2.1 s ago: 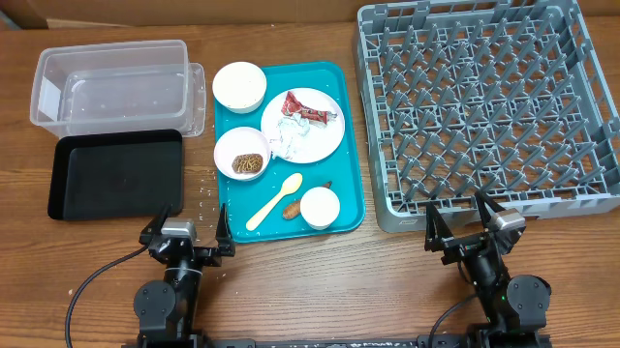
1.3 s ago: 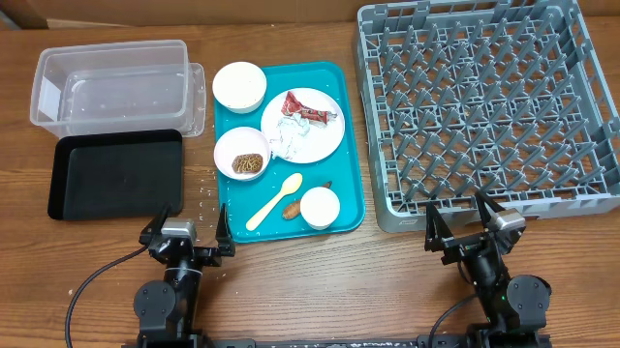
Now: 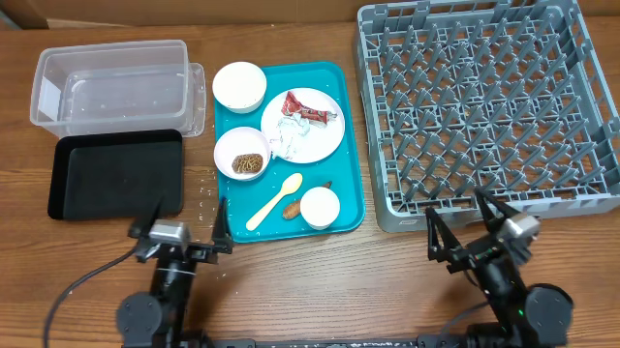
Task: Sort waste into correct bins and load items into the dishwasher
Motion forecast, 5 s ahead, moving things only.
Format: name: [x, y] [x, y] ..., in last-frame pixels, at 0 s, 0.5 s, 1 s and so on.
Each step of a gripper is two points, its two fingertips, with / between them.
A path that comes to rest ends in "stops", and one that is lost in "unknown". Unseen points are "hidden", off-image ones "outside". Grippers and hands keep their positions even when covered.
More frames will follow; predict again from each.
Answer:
red wrapper: [307, 109] [307, 109] [307, 109] [307, 109] [308, 110] [310, 112] [315, 125] [310, 120] [242, 59] [146, 55] [155, 83]
crumpled white napkin: [290, 135] [290, 135] [290, 135] [290, 135] [290, 135] [290, 135] [293, 135] [296, 130] [228, 101] [140, 96] [136, 110]
robot's left gripper: [164, 189]/[221, 196] [161, 100]/[222, 116] [261, 37]/[305, 57] [283, 93]/[324, 96] [267, 56]/[318, 61] [280, 114]/[322, 121] [292, 124]/[318, 129] [304, 122]/[304, 122] [196, 47]/[196, 47] [121, 88]/[163, 72] [119, 56]/[169, 41]
robot's right gripper: [430, 208]/[477, 187] [453, 188]/[506, 175] [447, 155]/[498, 155] [443, 161]/[493, 162] [441, 161]/[491, 163] [437, 170]/[485, 174] [433, 170]/[480, 175] [428, 170]/[475, 176] stops

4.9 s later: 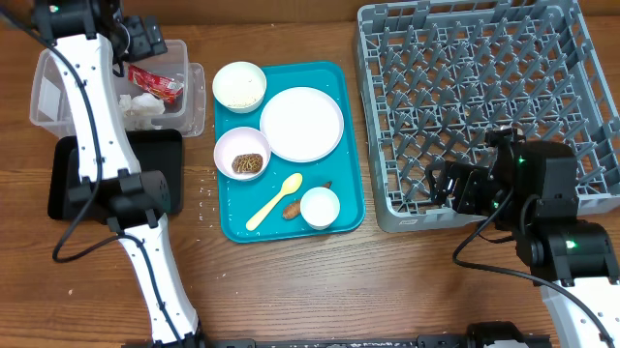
pink bowl: [242, 154] [242, 154] [242, 154] [242, 153] [240, 148] [218, 141] [128, 152] [126, 160] [118, 156] [161, 126] [262, 48]
brown food piece: [247, 163] [247, 163] [247, 163] [246, 162] [244, 156] [216, 149] [126, 163] [123, 172] [102, 186] [86, 205] [86, 205]
robot's left gripper: [114, 61]/[162, 45] [173, 54]/[226, 46] [246, 132]/[281, 133] [262, 154]/[273, 154] [267, 154]/[267, 154] [259, 132]/[259, 132] [147, 135]/[147, 135] [142, 145]/[142, 144] [111, 147]/[111, 147] [123, 118]/[123, 118] [285, 69]/[286, 69]

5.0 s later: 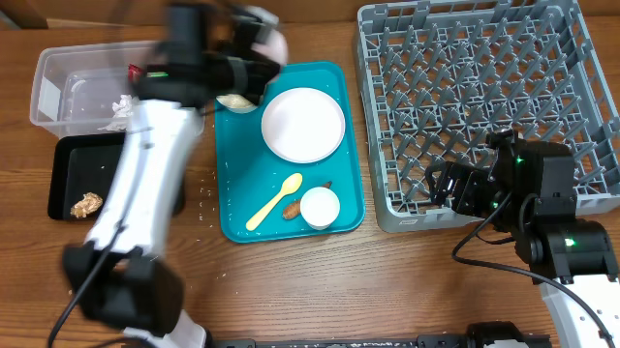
pink bowl: [262, 48] [304, 118] [301, 126] stops
white bowl: [239, 87] [239, 87] [239, 87] [239, 87] [239, 87] [239, 89] [239, 94] [221, 75] [201, 104] [159, 149] [141, 163]
white rice: [240, 94] [240, 94] [240, 94] hidden [240, 94] hidden hidden [223, 83] [202, 110] [155, 157] [137, 178]
robot's left gripper: [285, 69]/[286, 69] [313, 122]/[313, 122] [307, 130]/[323, 146] [284, 63]/[317, 77] [257, 85]/[279, 87] [263, 96]/[274, 96] [265, 96]/[265, 96] [248, 75]/[248, 75] [230, 102]/[230, 102] [175, 146]/[175, 146] [151, 157]/[151, 157]

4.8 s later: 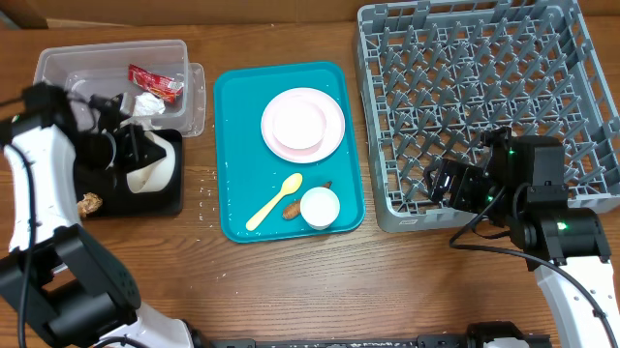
white bowl: [150, 163] [128, 162] [109, 160] [107, 152] [165, 116] [225, 134] [240, 163] stops
white rice: [142, 174] [128, 185] [117, 193] [114, 191] [112, 189] stops
robot's left gripper: [164, 154]/[165, 154] [116, 156]/[116, 156] [92, 151]/[92, 151] [84, 144]/[84, 144] [145, 107]/[145, 107] [268, 139]/[268, 139] [260, 164]/[260, 164] [259, 174]/[275, 179] [218, 112]/[247, 113] [158, 104]/[192, 98] [156, 104]/[191, 98]
robot's right gripper: [425, 173]/[470, 182] [425, 173]/[470, 182] [425, 173]/[470, 182] [425, 173]/[470, 182] [425, 173]/[470, 182] [425, 174]/[470, 183] [425, 173]/[470, 182] [417, 164]/[460, 171] [336, 125]/[375, 116] [247, 153]/[279, 148] [260, 168]/[275, 167]

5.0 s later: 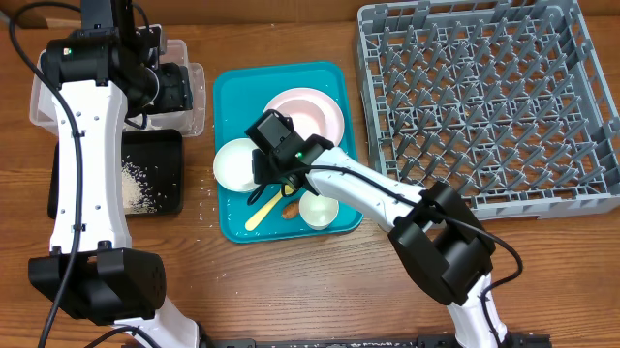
white bowl: [239, 165] [239, 160] [306, 51] hidden [415, 19] [400, 41] [389, 60] stops
robot's right gripper: [260, 168]/[275, 167] [267, 168]/[267, 168] [360, 52]/[361, 52] [431, 0]/[431, 0] [430, 21]/[431, 21] [422, 31]/[423, 31] [370, 45]/[392, 36] [329, 83]/[353, 68] [293, 105]/[324, 98] [317, 119]/[331, 121] [316, 139]/[324, 140]

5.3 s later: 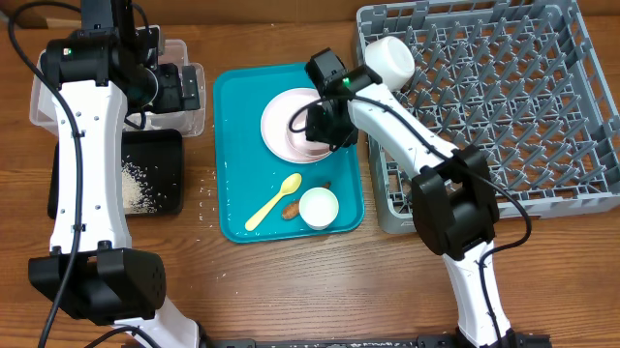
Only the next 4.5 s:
pink bowl: [311, 130] [313, 131] [312, 133] [324, 85] [433, 56] [446, 81] [435, 94] [426, 92] stops
robot's right gripper: [313, 136]/[332, 139] [330, 133]/[346, 135] [339, 140]/[340, 140] [350, 94]/[350, 94] [474, 62]/[475, 62] [465, 93]/[465, 93] [447, 101]/[447, 101] [442, 97]/[442, 97] stops

